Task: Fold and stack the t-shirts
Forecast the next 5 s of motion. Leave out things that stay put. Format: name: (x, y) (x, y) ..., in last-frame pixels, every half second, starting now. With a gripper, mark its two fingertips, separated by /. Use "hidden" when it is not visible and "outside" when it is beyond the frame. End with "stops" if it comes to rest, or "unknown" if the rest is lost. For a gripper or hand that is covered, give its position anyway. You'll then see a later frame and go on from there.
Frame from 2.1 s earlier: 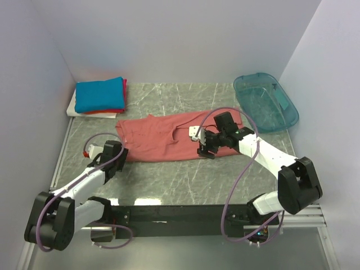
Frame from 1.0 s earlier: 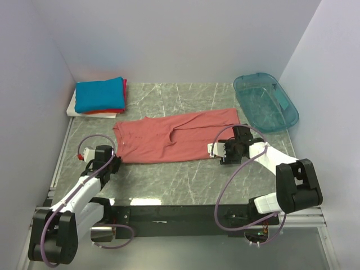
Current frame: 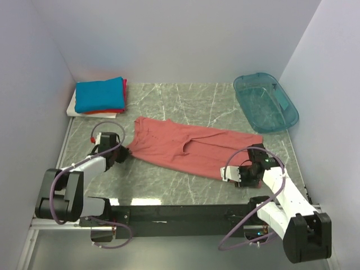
salmon pink t-shirt: (194, 150) (194, 150) (194, 150) (194, 150) (194, 150) (195, 148) (202, 141) (209, 134) (209, 133) (202, 131) (193, 129)
robot's left gripper: (130, 152)/(130, 152) (115, 147)/(126, 136) (103, 133)/(119, 127) (103, 138)/(120, 133) (103, 138)/(120, 133) (103, 138)/(120, 133) (104, 139)/(121, 133) (135, 146)/(145, 138) (155, 121)/(161, 115) (154, 113)/(154, 113) (130, 108)/(140, 103)
robot's right gripper: (246, 184)/(245, 176) (210, 149)/(213, 138) (172, 121)/(180, 118) (167, 123)/(176, 120) (169, 126)/(174, 124) (175, 122)/(175, 122) (197, 98)/(199, 98) (199, 104)/(211, 100) (214, 130)/(226, 120) (213, 140)/(223, 128) (200, 173)/(203, 156)

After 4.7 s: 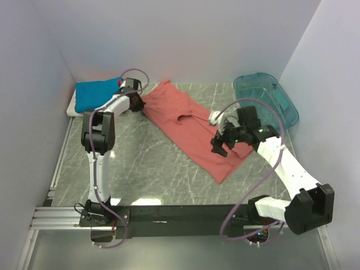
salmon pink t-shirt: (195, 129) (190, 128) (189, 132) (185, 141) (183, 145) stops
robot's left gripper: (142, 109)/(142, 109) (126, 101)/(139, 96) (107, 114)/(123, 111) (112, 131)/(127, 131) (111, 133)/(127, 133) stops
robot's right gripper: (211, 151)/(217, 136) (200, 177)/(204, 162) (202, 170)/(202, 169) (183, 187)/(183, 187) (181, 136)/(187, 123) (189, 105)/(197, 108) (186, 102)/(191, 106) (188, 102)/(190, 104) (188, 102)/(190, 104) (188, 104)/(190, 106) (188, 105)/(188, 105)

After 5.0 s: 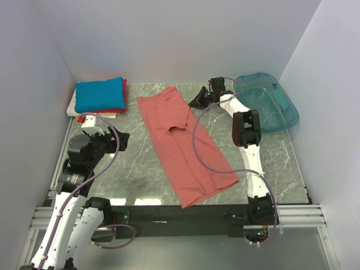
robot's left gripper: (113, 134)/(129, 134) (113, 134)/(129, 134) (114, 134)/(129, 134) (114, 134)/(129, 134) (114, 134)/(130, 134) (114, 134)/(131, 134) (136, 138)/(149, 142) (185, 181)/(190, 195) (187, 198)/(190, 208) (190, 200)/(191, 205) (191, 202)/(191, 202)
robot's right gripper: (188, 105)/(188, 105) (189, 105)/(189, 105) (188, 103)/(188, 103) (184, 106)/(184, 106) (177, 105)/(177, 105) (170, 114)/(172, 114) (184, 96)/(187, 92) (216, 135)/(222, 120) (227, 169)/(225, 153) (230, 173)/(226, 158) (233, 184)/(228, 170)

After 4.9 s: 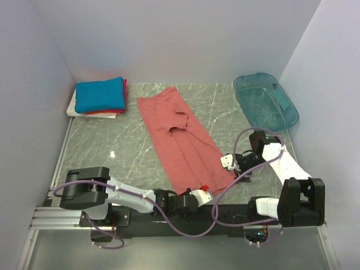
salmon pink t-shirt: (183, 146) (182, 146) (181, 144) (177, 137) (175, 130) (174, 126) stops
robot's left gripper: (192, 202)/(192, 202) (188, 202)/(188, 202) (187, 199)/(187, 199) (175, 172)/(175, 172) (158, 145)/(158, 145) (157, 135)/(157, 135) (156, 132)/(156, 132) (137, 111)/(151, 109) (165, 147)/(177, 159) (158, 157)/(166, 169) (163, 158)/(164, 160)
robot's right gripper: (233, 182)/(228, 168) (231, 187)/(225, 176) (225, 180)/(225, 180) (217, 157)/(217, 157) (195, 125)/(195, 125) (193, 119)/(193, 119) (191, 115)/(191, 115) (186, 99)/(194, 90) (215, 144)/(213, 132) (212, 142)/(209, 130) (210, 149)/(206, 138)

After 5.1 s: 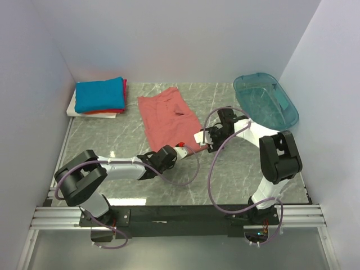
salmon pink t-shirt: (172, 125) (171, 126) (171, 128) (182, 140) (184, 134) (181, 127) (180, 127) (180, 127) (180, 127) (182, 127) (187, 127)
robot's left gripper: (162, 159)/(163, 161) (161, 161)/(161, 162) (161, 163)/(161, 163) (173, 169)/(173, 170) (161, 145)/(162, 146) (158, 116)/(159, 117) (151, 106)/(163, 116) (136, 104)/(154, 103) (146, 137)/(160, 130) (155, 126)/(165, 118) (168, 128)/(172, 124)
robot's right gripper: (209, 149)/(205, 138) (204, 146)/(202, 141) (204, 146)/(204, 146) (216, 163)/(216, 163) (208, 134)/(208, 134) (198, 109)/(198, 109) (194, 107)/(201, 97) (199, 106)/(207, 100) (205, 134)/(211, 129) (206, 133)/(211, 129) (208, 132)/(213, 128)

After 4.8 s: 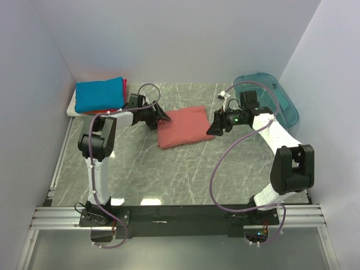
salmon pink t-shirt: (184, 127) (191, 128) (165, 124) (138, 119) (128, 105) (119, 92) (117, 86) (114, 84) (113, 84) (112, 83) (111, 82)
robot's left gripper: (163, 127)/(170, 120) (170, 128)/(170, 128) (145, 118)/(145, 118) (124, 108)/(124, 108) (121, 90)/(121, 90) (118, 74)/(118, 74) (115, 66)/(116, 66) (111, 65)/(111, 65) (111, 65)/(111, 65) (108, 63)/(108, 63) (104, 64)/(104, 64)
robot's right gripper: (207, 133)/(212, 128) (210, 131)/(215, 127) (212, 130)/(217, 126) (212, 129)/(217, 126) (212, 130)/(217, 126) (212, 130)/(217, 126) (215, 129)/(219, 125) stops

